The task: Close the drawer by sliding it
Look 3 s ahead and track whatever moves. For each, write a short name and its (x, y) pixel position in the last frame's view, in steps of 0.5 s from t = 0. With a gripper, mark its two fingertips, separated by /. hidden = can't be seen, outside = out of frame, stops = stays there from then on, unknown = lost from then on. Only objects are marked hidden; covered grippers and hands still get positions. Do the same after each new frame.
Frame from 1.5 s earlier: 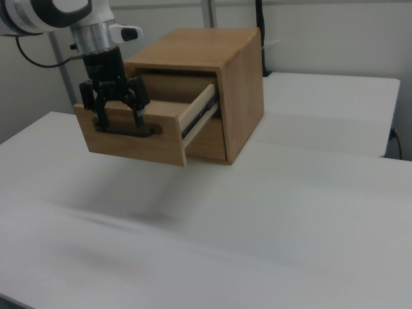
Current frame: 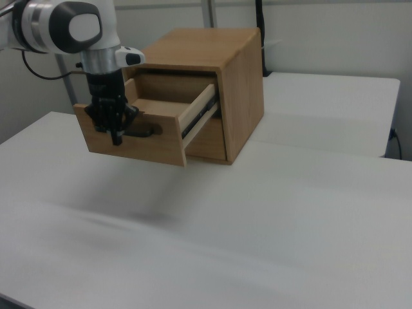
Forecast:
wooden drawer with black handle: (147, 120) (158, 111) (169, 102) (172, 97) (174, 93) stops
gripper: (120, 144)/(119, 144) (141, 130)/(141, 130) (163, 110)/(163, 110) (173, 103)/(173, 103) (155, 107)/(155, 107) (138, 124)/(118, 120) (145, 124)/(117, 118)

